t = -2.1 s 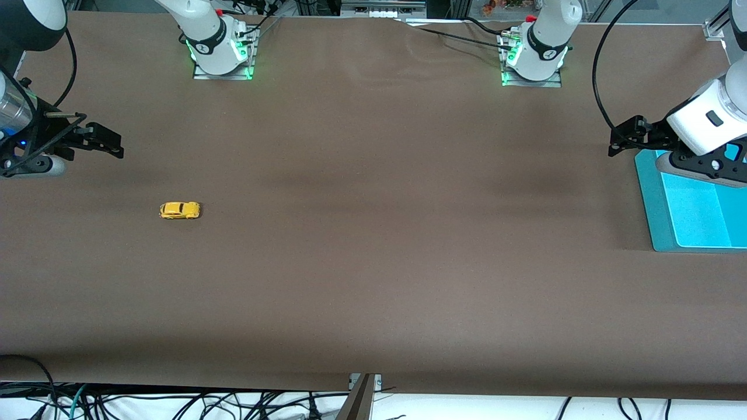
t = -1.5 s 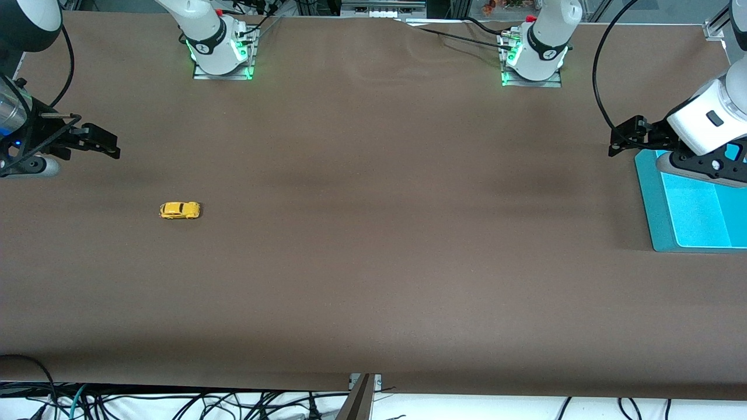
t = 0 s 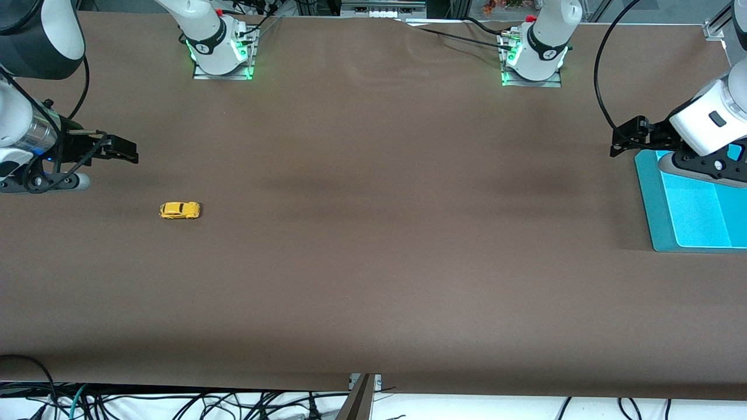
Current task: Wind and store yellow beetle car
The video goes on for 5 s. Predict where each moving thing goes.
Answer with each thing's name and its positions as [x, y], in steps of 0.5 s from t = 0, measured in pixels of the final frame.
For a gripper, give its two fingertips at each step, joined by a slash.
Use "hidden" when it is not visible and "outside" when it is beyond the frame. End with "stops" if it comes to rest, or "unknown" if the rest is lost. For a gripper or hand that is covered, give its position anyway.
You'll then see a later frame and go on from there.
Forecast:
yellow beetle toy car: [180, 210] [180, 210] [180, 210] [180, 210] [180, 210] [180, 210] [180, 212] [161, 211] [130, 207] [154, 205] [221, 205]
robot's right gripper: [91, 162]/[134, 159] [91, 191]/[126, 167] [131, 214]/[148, 182] [155, 221]/[164, 191] [162, 226]/[169, 197] [167, 224]/[173, 198] [170, 218]/[173, 206] [155, 217]/[158, 205] [113, 211]/[117, 199] [109, 215]/[115, 198] [99, 226]/[108, 197]

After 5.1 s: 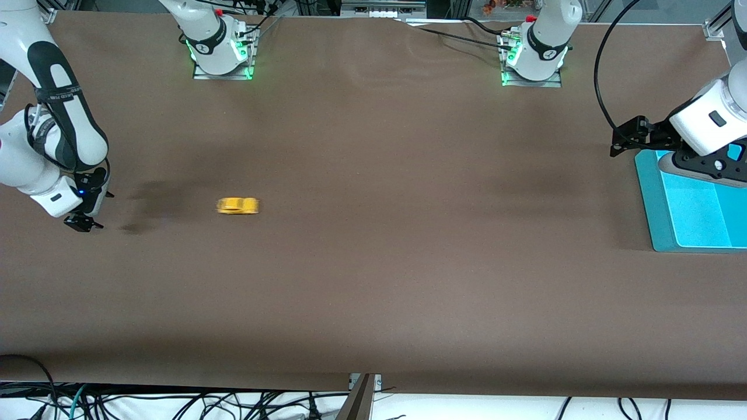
yellow beetle toy car: [237, 205] [410, 203] [532, 198] [607, 195] [622, 195] stops
robot's left gripper: [614, 152]/[660, 162] [614, 152]/[660, 162] [613, 151]/[658, 161] [612, 153]/[655, 165] [626, 148]/[662, 171] [647, 143]/[675, 170] [642, 153]/[656, 185] [635, 170]/[643, 201] [624, 170]/[632, 198] [620, 175]/[627, 203] [616, 186]/[619, 199]
robot's right gripper: [100, 226]/[110, 198] [100, 230]/[114, 203] [122, 245]/[145, 219] [155, 242]/[184, 225] [143, 233]/[179, 221] [84, 209]/[130, 197] [21, 186]/[74, 179] [31, 157]/[81, 156] stops

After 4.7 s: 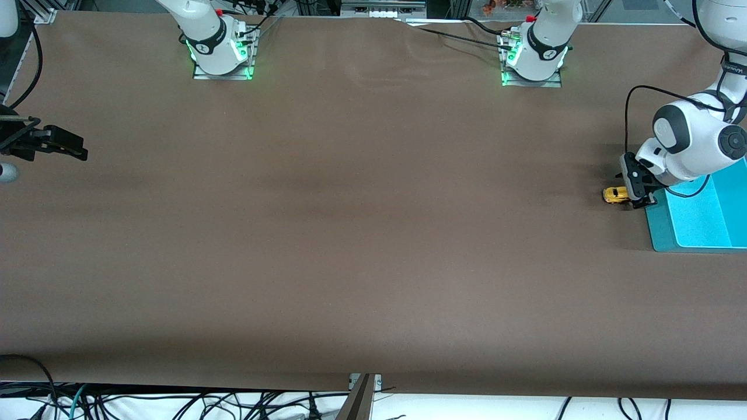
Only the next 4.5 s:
yellow beetle toy car: [622, 195] [618, 189] [628, 182] [652, 186] [676, 189] [688, 192] [687, 193] [685, 194] hidden [685, 194]
robot's left gripper: [618, 177]/[624, 202] [615, 183]/[617, 196] [630, 173]/[630, 189] [696, 156]/[697, 172] [701, 175]/[704, 189] [686, 184]/[689, 202] [712, 181]/[720, 213] [716, 163]/[732, 201] [635, 163]/[663, 196] [596, 152]/[637, 170]

